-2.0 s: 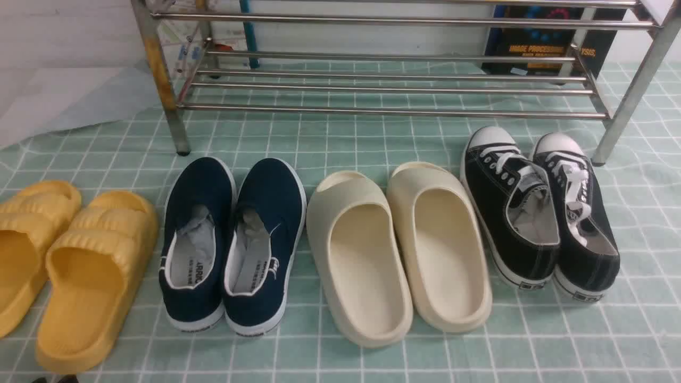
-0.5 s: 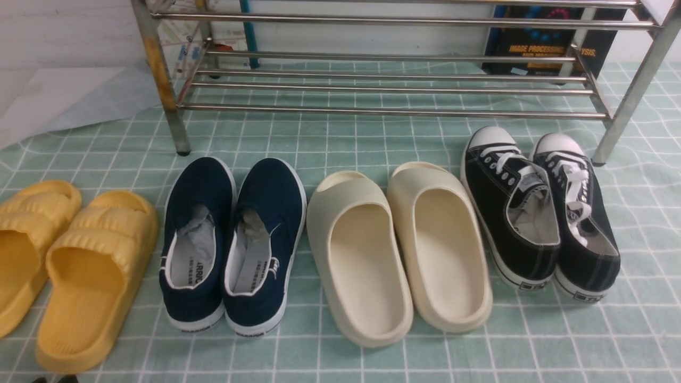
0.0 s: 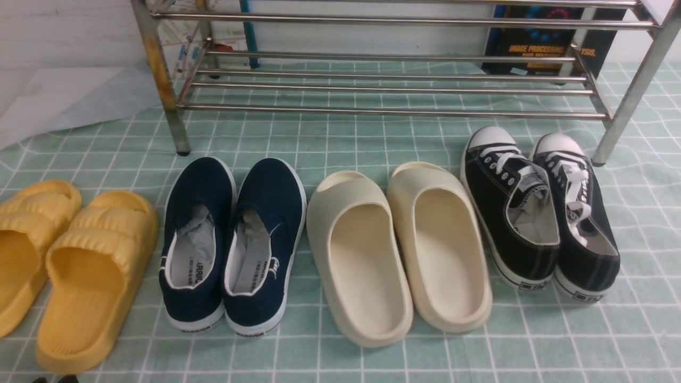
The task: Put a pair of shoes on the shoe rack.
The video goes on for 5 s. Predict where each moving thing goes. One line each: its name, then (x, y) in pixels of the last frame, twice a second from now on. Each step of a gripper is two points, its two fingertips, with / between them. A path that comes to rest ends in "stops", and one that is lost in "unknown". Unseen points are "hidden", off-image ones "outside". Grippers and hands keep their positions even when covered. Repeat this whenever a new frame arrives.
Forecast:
black lace-up sneaker: (576, 216) (576, 216) (576, 216) (576, 216) (583, 209) (598, 186) (592, 137) (559, 87) (553, 83) (551, 76) (555, 65)
robot's right gripper: outside (664, 168)/(666, 168) (539, 215)/(560, 205) (583, 243)/(618, 227) (570, 264)/(580, 258) (607, 225)/(614, 222) (591, 185)/(597, 182) (550, 129)/(556, 125) (547, 127)/(552, 124) (541, 126)/(546, 123) (545, 105)/(550, 103)

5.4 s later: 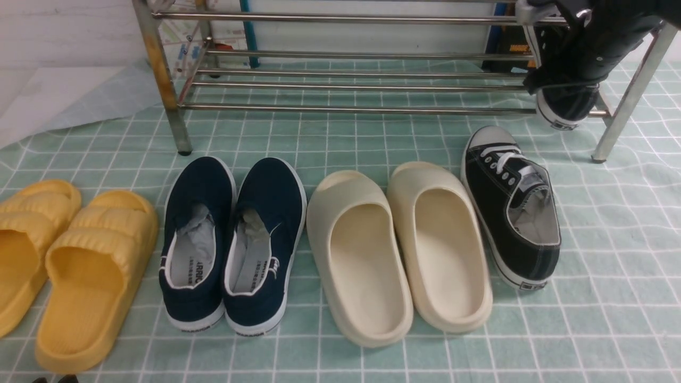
black lace-up sneaker: (558, 55) (557, 65) (556, 75) (555, 83) stops
black lace-up sneaker: (512, 207) (512, 207) (512, 207) (512, 207) (512, 207) (550, 189) (515, 133) (505, 90) (496, 81) (497, 75) (501, 72)
robot's right gripper: (550, 93)/(556, 91) (551, 101)/(564, 94) (551, 94)/(581, 79) (523, 174)/(558, 163) (503, 241)/(523, 237) (543, 214)/(545, 214) (518, 158)/(520, 157) (499, 117)/(500, 117) (491, 108)/(492, 107) (499, 94)/(500, 94) (499, 99)/(503, 97)

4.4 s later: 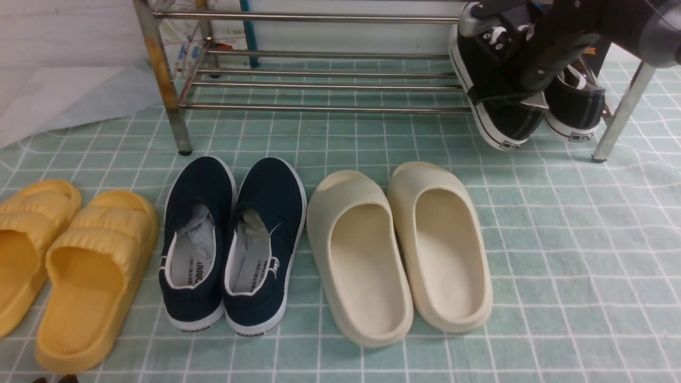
robot's right gripper: (495, 101)/(496, 101) (502, 99)/(504, 98) (475, 88)/(503, 78) (501, 92)/(513, 90) (555, 30)/(556, 30) outside outside outside outside outside outside

